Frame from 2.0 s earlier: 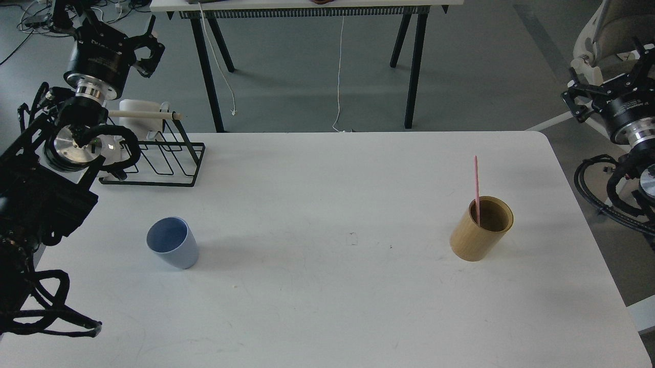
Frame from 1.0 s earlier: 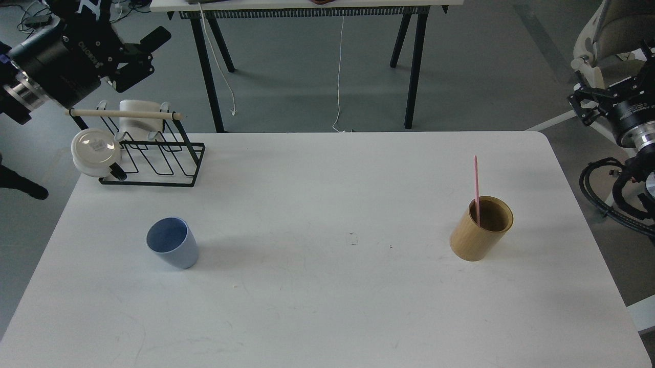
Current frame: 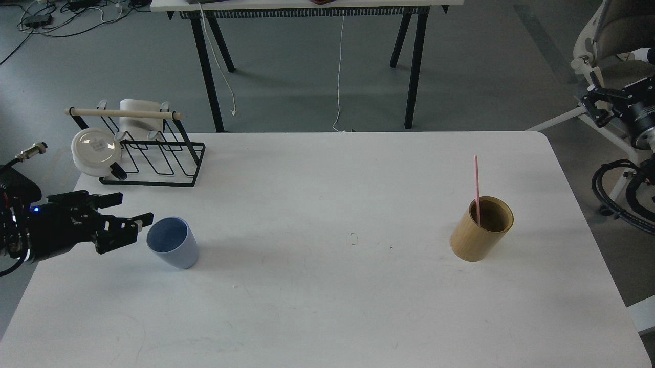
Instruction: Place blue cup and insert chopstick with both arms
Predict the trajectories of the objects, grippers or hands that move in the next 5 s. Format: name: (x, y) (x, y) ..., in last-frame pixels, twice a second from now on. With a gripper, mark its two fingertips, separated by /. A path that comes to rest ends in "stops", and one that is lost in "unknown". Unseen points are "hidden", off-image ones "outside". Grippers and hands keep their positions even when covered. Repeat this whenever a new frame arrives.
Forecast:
blue plastic cup: (172, 242) (173, 242) (176, 243) (219, 205) (344, 213) (356, 229) (361, 244) (369, 251) stops
robot's left gripper: (145, 215)/(119, 200) (153, 227)/(137, 218) (157, 230)/(157, 230) (198, 190)/(198, 190) (338, 194)/(338, 194) (353, 219)/(351, 217) (356, 228)/(353, 223) (366, 234)/(356, 217) (393, 105)/(361, 90) outside outside
robot's right gripper: (654, 43)/(595, 70) (653, 42)/(595, 70) (654, 41)/(595, 69) outside/(600, 67) outside/(627, 59) outside/(647, 57) outside/(647, 57) outside/(651, 58) outside/(654, 64) outside/(646, 55) outside/(623, 34)

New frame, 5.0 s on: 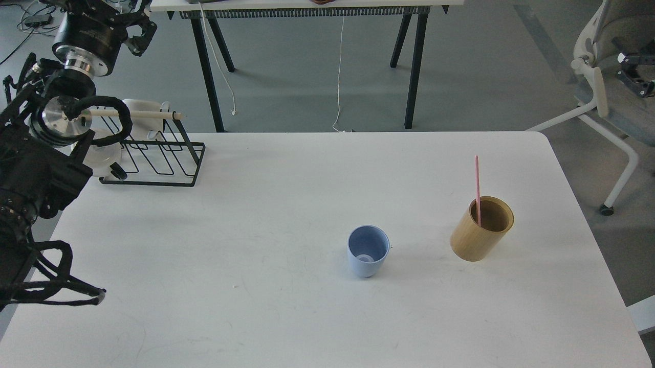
pink chopstick: (478, 203) (478, 203) (478, 203) (478, 203) (476, 203) (479, 197) (491, 134) (395, 149) (372, 186) (366, 212) (361, 218)
robot's left gripper: outside outside/(150, 15) outside/(162, 22) outside/(160, 22) outside/(158, 20) outside/(155, 19) stops
robot's right gripper: outside/(620, 34) (546, 34)/(548, 71) (472, 144)/(496, 140) (456, 179)/(470, 174) (461, 185)/(465, 183) (465, 176)/(467, 176) (490, 98)/(492, 97) (381, 117)/(382, 116) (355, 170)/(356, 169) (354, 194)/(357, 192) (353, 187)/(383, 172)

